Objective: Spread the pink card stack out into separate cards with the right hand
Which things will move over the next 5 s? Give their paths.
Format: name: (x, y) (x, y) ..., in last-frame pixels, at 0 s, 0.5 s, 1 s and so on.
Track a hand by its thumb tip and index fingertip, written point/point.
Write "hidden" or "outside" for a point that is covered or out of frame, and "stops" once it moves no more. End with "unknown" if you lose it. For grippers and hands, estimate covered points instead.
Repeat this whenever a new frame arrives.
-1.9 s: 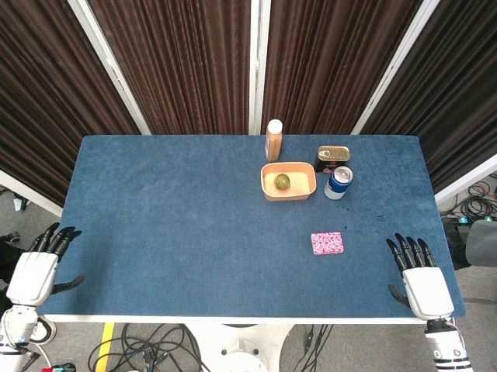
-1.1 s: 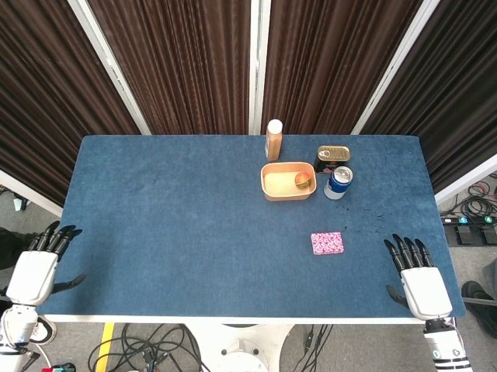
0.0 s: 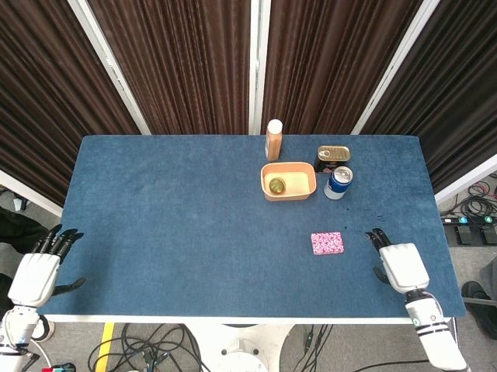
red and green ball: (277, 185) (285, 182) (300, 181) (298, 180) (287, 181) (280, 184) (286, 184) (294, 182) (297, 182) (291, 182) (287, 182)
pink patterned card: (327, 243) (327, 243) (327, 243) (327, 243) (327, 243) (327, 243) (327, 243) (326, 241) (323, 238) (297, 241) (272, 247)
left robot hand: (85, 279)/(83, 234) (84, 279)/(82, 234) (84, 279)/(82, 234) (83, 280)/(81, 235) (83, 278)/(79, 234) (82, 279)/(78, 233) (81, 279)/(77, 233) (80, 278)/(76, 233) (81, 279)/(77, 233) (79, 279)/(75, 233) (74, 279)/(70, 233)
right robot hand: (374, 268)/(366, 233) (353, 261)/(344, 229) (337, 257)/(328, 228) (333, 256)/(323, 227) (330, 254)/(320, 227) (329, 254)/(320, 228) (329, 254)/(320, 228) (328, 252)/(320, 226) (325, 249)/(317, 224) (300, 251)/(290, 226) (275, 257)/(264, 231)

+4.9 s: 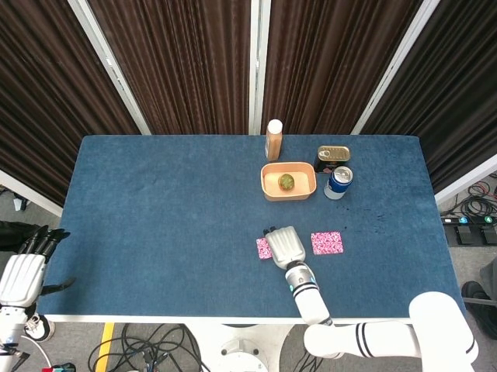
right robot hand: (275, 257)/(264, 232) (275, 258)/(263, 230) (281, 257)/(268, 228) (311, 253)/(298, 225) (328, 255)/(316, 227) stops

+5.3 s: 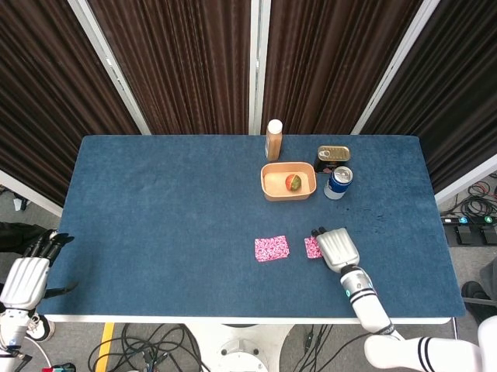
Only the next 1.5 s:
pink patterned card: (321, 246) (315, 273) (311, 277) (310, 279)
right robot hand: (324, 257)/(312, 232) (318, 284)/(305, 260) (315, 288)/(301, 263) (316, 285)/(300, 256)

